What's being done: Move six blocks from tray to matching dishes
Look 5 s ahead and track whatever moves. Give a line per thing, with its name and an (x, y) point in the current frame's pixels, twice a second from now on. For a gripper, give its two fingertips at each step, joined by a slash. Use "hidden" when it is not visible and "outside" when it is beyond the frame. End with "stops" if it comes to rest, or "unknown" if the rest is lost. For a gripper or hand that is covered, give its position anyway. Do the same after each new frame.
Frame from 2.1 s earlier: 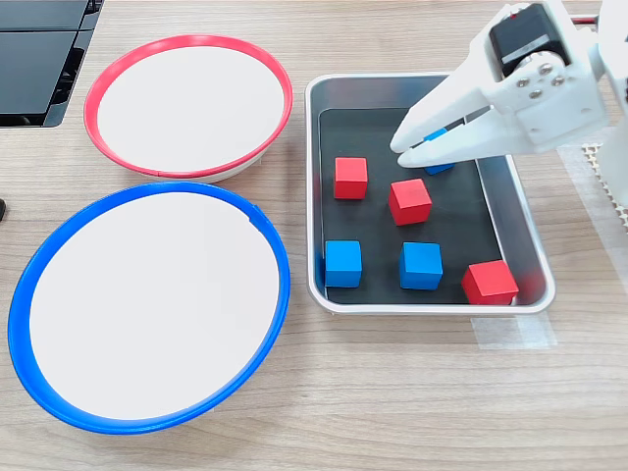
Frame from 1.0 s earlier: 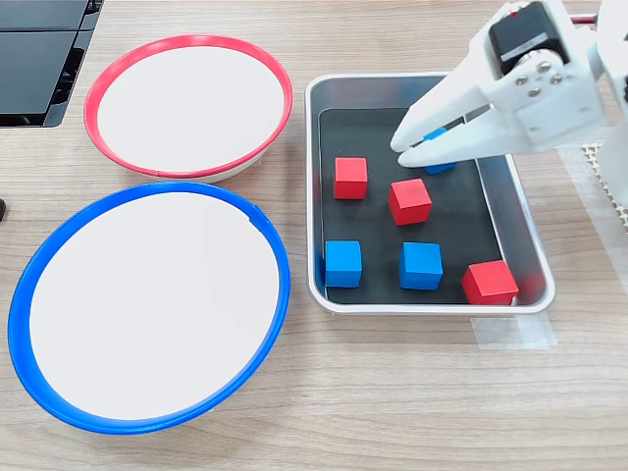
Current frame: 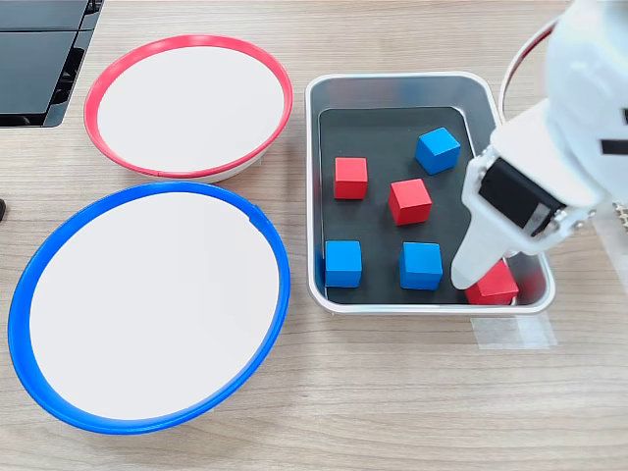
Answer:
red cube: (490, 284) (487, 285) (483, 260) (259, 126) (179, 123) (170, 129) (170, 129) (170, 129) (169, 128) stops
red cube: (350, 178) (350, 178) (350, 178) (350, 178) (350, 178) (350, 178) (345, 166) (302, 123) (212, 134) (204, 130) (204, 130)
blue cube: (421, 266) (421, 266) (421, 266) (390, 261) (384, 260) stops
gripper: (495, 257)/(472, 272) (485, 282)/(467, 295) (482, 258)/(480, 260) (209, 112)/(208, 112) (291, 88)/(274, 94) (352, 144)/(344, 165) (348, 177)/(345, 192) (286, 102)/(285, 103) (211, 97)/(174, 111) (401, 129)/(399, 133) (446, 150)/(413, 166)

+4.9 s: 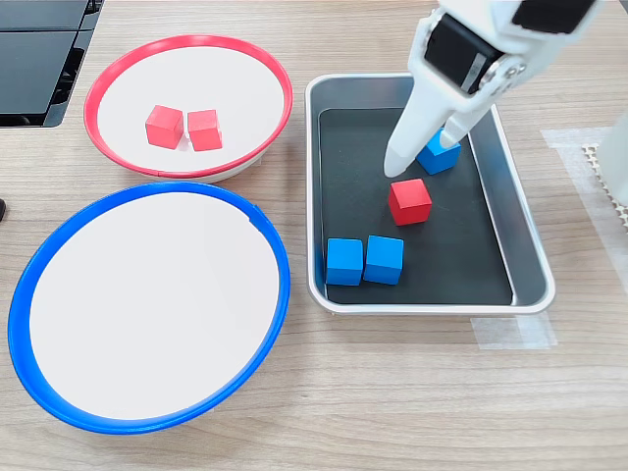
red cube: (204, 130) (204, 130) (204, 130) hidden (204, 130) (204, 130) (204, 130) (200, 129) (189, 127) stops
red cube: (410, 201) (410, 201) (410, 201) (410, 201) (410, 201) (411, 201) (409, 194) (360, 169) (245, 131) (222, 124) (222, 124)
blue cube: (438, 150) (436, 149) (431, 147) (185, 256) (160, 306) stops
gripper: (439, 159)/(407, 176) (455, 136)/(430, 154) (433, 152)/(431, 153) (199, 246)/(197, 246) (295, 206)/(284, 208) (429, 163)/(402, 168) (429, 199)/(416, 203) (335, 119)/(334, 119) (240, 118)/(199, 109) (406, 179)/(403, 180) (384, 221)/(369, 252)

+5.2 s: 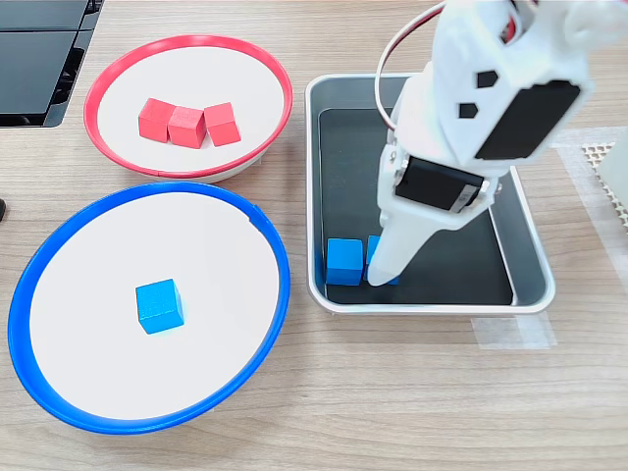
blue cube: (384, 260) (305, 246) (158, 289) (130, 342) (130, 342) (130, 342) (130, 342) (129, 340) stops
blue cube: (344, 262) (344, 262) (344, 262) (344, 262) (344, 261) (349, 242) (306, 249) (201, 325) (177, 338) stops
gripper: (385, 233)/(376, 262) (376, 208)/(375, 209) (173, 292)/(146, 312) (315, 193)/(315, 195) (344, 217)/(340, 247) (349, 243)/(347, 253) (258, 213)/(256, 214) (229, 241)/(204, 257) (321, 102)/(321, 101) (373, 154)/(373, 154) (381, 160)/(381, 159)

